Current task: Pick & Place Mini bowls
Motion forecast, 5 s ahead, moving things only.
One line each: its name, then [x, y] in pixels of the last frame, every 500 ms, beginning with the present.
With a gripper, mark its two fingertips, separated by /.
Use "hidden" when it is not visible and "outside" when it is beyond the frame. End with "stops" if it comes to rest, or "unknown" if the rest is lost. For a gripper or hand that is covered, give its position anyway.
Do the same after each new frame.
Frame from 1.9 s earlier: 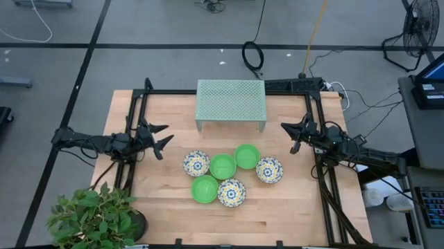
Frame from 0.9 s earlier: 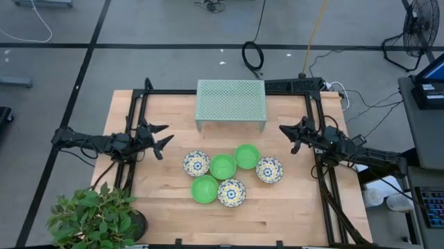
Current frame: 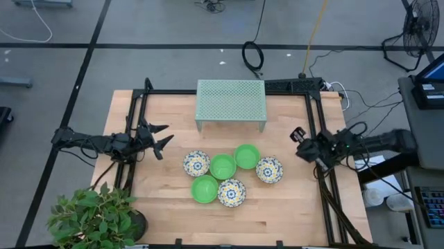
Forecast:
yellow bowl with floral interior: [269, 170] [269, 170] [269, 170] [269, 170] [269, 170] [270, 170] [273, 169] [274, 176] [276, 177] [267, 189] [249, 185]
robot's right gripper: [292, 155]/[292, 155] [277, 151]/[276, 148] [274, 154]/[276, 145] [279, 167]/[283, 160] [278, 168]/[282, 161] [279, 168]/[284, 161] [280, 166]/[282, 163] [279, 165]/[279, 164] [277, 167]/[277, 167] [264, 177]/[264, 177] [249, 176]/[249, 176]

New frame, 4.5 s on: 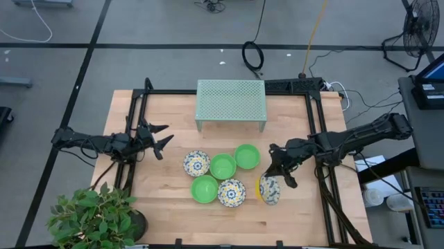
yellow bowl with floral interior: [267, 189] [249, 185] [231, 150] [224, 130] [221, 125] [221, 123] [217, 120] [202, 103] [212, 111] [213, 104] [209, 102]
robot's left gripper: [169, 126]/[174, 135] [169, 126]/[174, 135] [168, 124]/[171, 133] [178, 129]/[180, 140] [210, 125]/[216, 135] [208, 120]/[215, 128] [204, 117]/[204, 118] [193, 107]/[193, 108] [200, 93]/[200, 93] [198, 90]/[198, 90] [202, 100]/[202, 100]
robot's right gripper: [264, 177]/[264, 177] [249, 176]/[249, 176] [235, 138]/[235, 138] [233, 124]/[233, 124] [233, 118]/[233, 118] [232, 119]/[232, 119] [228, 124]/[229, 122] [227, 139]/[231, 130] [232, 137]/[237, 127] [242, 133]/[247, 123] [247, 131]/[252, 121]

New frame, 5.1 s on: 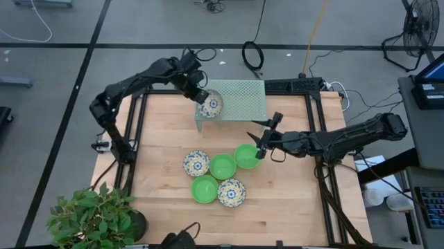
robot's left gripper: [201, 100]/[201, 100] [196, 103]/[196, 103] [195, 106]/[196, 106] [193, 107]/[193, 107] [193, 107]/[196, 109] [195, 102]/[199, 106] [189, 97]/[192, 102] [182, 137]/[184, 143] [186, 144]/[189, 149] [187, 127]/[191, 134] [185, 120]/[189, 127]
robot's right gripper: [247, 131]/[252, 121] [247, 131]/[252, 121] [247, 131]/[252, 121] [247, 131]/[252, 121] [247, 131]/[252, 121] [247, 131]/[252, 121] [247, 131]/[252, 121] [248, 132]/[252, 122] [249, 134]/[253, 124] [266, 134]/[269, 123] [257, 175]/[253, 165]

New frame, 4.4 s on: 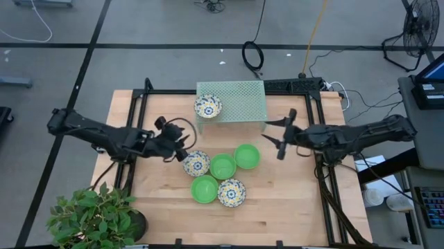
yellow bowl with floral interior: [232, 193] [232, 193] [232, 193] [232, 193] [232, 193] [232, 193] [235, 193] [238, 192] [240, 185] [238, 170] [236, 160]
robot's left gripper: [186, 128]/[190, 134] [188, 126]/[192, 133] [184, 114]/[188, 119] [186, 116]/[190, 121] [187, 118]/[190, 123] [188, 120]/[191, 125] [188, 121]/[191, 125] [188, 121]/[191, 125] [188, 120]/[191, 125] [196, 126]/[198, 130] [218, 152]/[221, 160]
robot's right gripper: [262, 134]/[266, 123] [259, 168]/[257, 157] [250, 187]/[243, 179] [242, 188]/[240, 177] [242, 189]/[245, 180] [240, 190]/[243, 182] [238, 189]/[239, 185] [237, 189]/[237, 189] [243, 171]/[243, 171] [244, 161]/[244, 161] [243, 154]/[243, 154]

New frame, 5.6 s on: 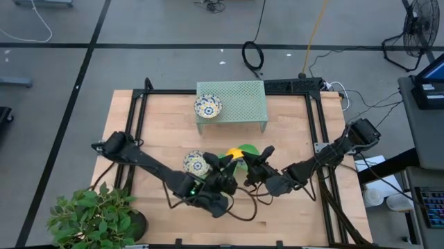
yellow bowl with floral interior: [235, 158] [236, 156] [236, 154] [236, 157] [236, 158] [234, 158] [230, 160] [221, 149] [214, 129] [206, 109] [197, 90]
robot's left gripper: [233, 154]/[236, 160] [226, 162]/[231, 168] [223, 150]/[229, 156] [234, 151]/[237, 157] [235, 154]/[237, 158] [234, 153]/[234, 153] [224, 147]/[224, 148] [212, 135]/[212, 135] [202, 112]/[202, 113] [189, 93]/[189, 93] [184, 72]/[184, 72]
robot's right gripper: [242, 151]/[242, 151] [245, 143]/[245, 143] [247, 147]/[247, 147] [244, 154]/[244, 154] [243, 155]/[243, 155] [243, 156]/[243, 156] [244, 161]/[247, 157] [253, 171]/[256, 167] [250, 196]/[249, 191] [260, 165]/[259, 162] [263, 135]/[263, 134]

